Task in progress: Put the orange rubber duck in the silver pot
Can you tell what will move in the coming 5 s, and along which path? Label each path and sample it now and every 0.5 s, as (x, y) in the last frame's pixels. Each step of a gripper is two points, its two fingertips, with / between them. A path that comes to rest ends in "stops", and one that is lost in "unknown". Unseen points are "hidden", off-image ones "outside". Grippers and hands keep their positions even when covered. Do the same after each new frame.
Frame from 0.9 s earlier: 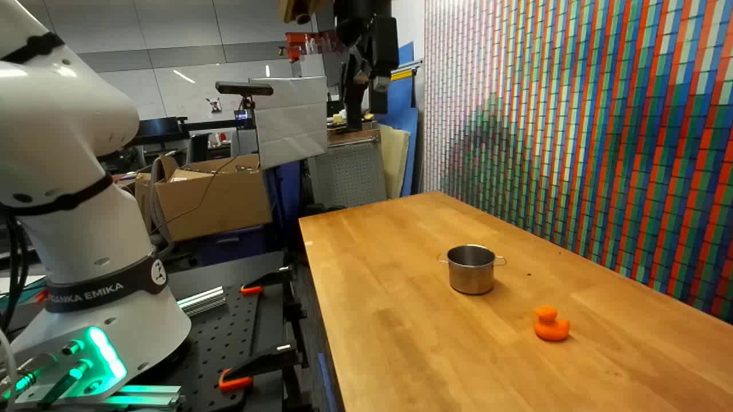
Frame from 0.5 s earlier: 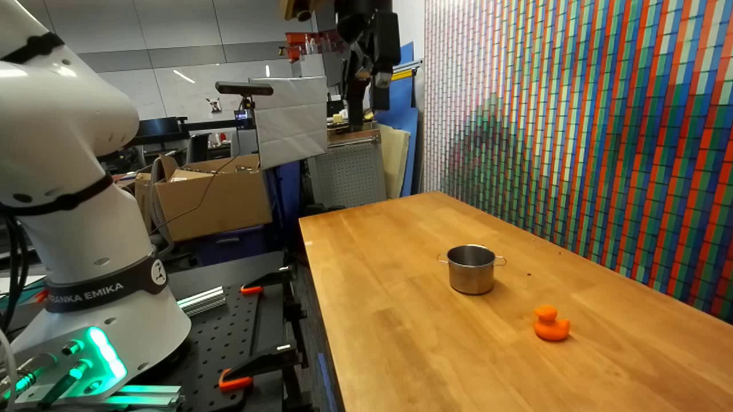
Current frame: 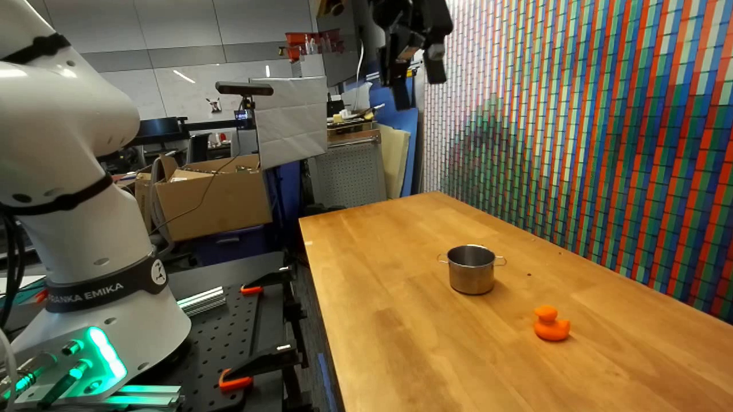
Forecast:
orange rubber duck: (551, 325) (551, 325) (551, 325) (551, 325) (551, 325) (551, 325) (551, 333) (552, 342) (528, 296) (502, 246) (479, 207)
gripper: (441, 81)/(408, 108) (534, 116)/(490, 135) (557, 252)/(518, 239) (555, 305)/(523, 283) (576, 305)/(544, 283) (588, 340)/(554, 313) (573, 350)/(542, 321) (562, 355)/(542, 335) (558, 349)/(544, 336) (530, 241)/(516, 233) (485, 213)/(473, 206)

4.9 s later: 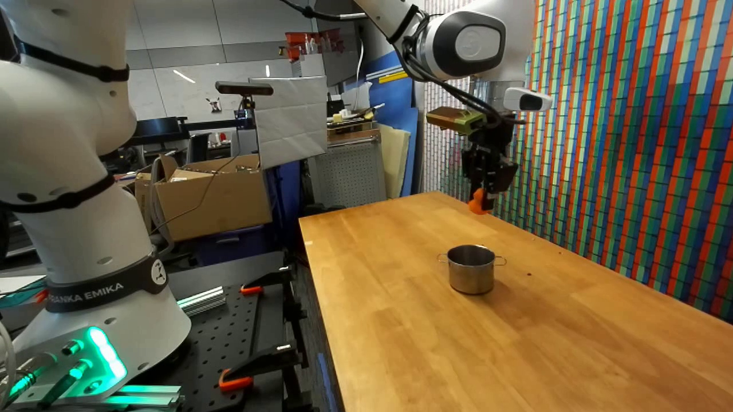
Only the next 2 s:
orange rubber duck: (480, 203) (473, 232) (471, 255) (470, 273) (471, 274)
gripper: (489, 209)/(477, 202) (481, 241)/(469, 233) (479, 257)/(461, 246) (500, 237)/(470, 223) (505, 170)/(471, 163)

